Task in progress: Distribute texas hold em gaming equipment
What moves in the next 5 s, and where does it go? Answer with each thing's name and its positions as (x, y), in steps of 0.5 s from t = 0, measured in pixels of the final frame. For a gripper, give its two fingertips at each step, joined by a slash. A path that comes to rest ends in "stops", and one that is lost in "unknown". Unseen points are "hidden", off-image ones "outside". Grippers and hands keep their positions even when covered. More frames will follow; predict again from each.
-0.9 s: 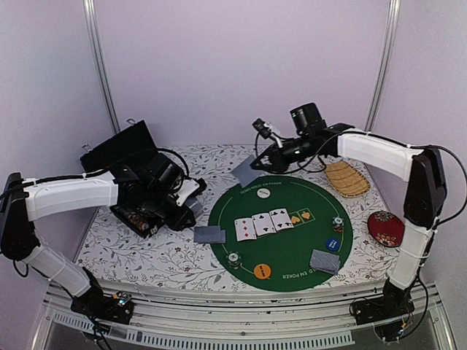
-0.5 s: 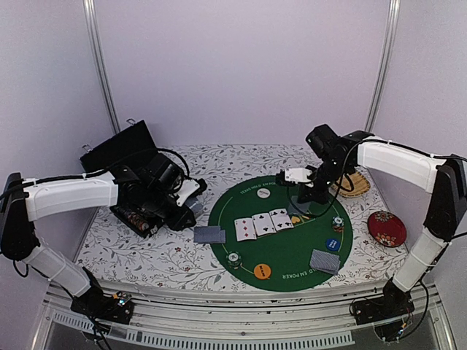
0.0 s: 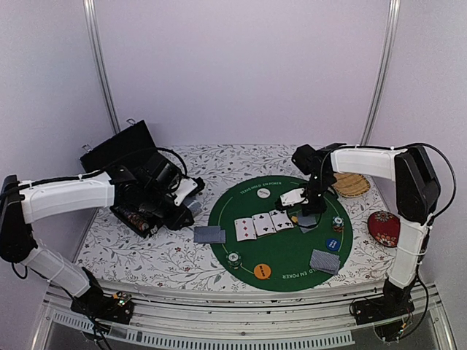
blue-backed playing card: (307, 222) (302, 215) (299, 212) stops
blue-backed playing card: (191, 204) (191, 204) (191, 204) (191, 204) (191, 204) (191, 203) (192, 202) (192, 202) (196, 200) (220, 187) (288, 195)
right gripper: (305, 217)/(308, 215) (299, 212)/(302, 211) (296, 209)/(301, 209) (295, 211)/(305, 210) (257, 133)/(268, 118) (208, 186)/(215, 176) (193, 203)/(197, 195) (191, 204)/(195, 198) (200, 195)/(202, 191) (226, 182)/(227, 179) (290, 192)/(292, 190)

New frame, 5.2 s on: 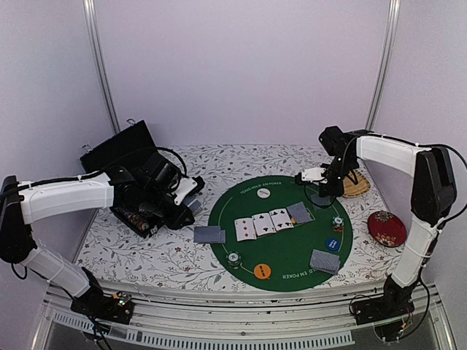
blue-backed playing card: (321, 198) (322, 204) (323, 209) (318, 209) stops
deck of blue-backed cards: (190, 206) (190, 206) (189, 207) (188, 207) (188, 206) (188, 206) (180, 227) (171, 258) (175, 255) stops
left gripper: (195, 213)/(190, 201) (194, 214)/(189, 202) (193, 214)/(188, 203) (192, 214)/(187, 202) (192, 213)/(187, 201) (192, 213)/(187, 201) (185, 235)/(184, 223) (175, 266)/(180, 254) (181, 257)/(185, 241) (153, 216)/(152, 200) (120, 189)/(115, 175)
right gripper: (321, 196)/(324, 195) (322, 200)/(325, 199) (322, 204)/(325, 202) (317, 202)/(320, 201) (314, 201)/(318, 201) (313, 204)/(322, 203) (309, 189)/(317, 174) (302, 166)/(307, 130) (300, 159)/(310, 123) (327, 154)/(336, 126) (359, 175)/(361, 157)

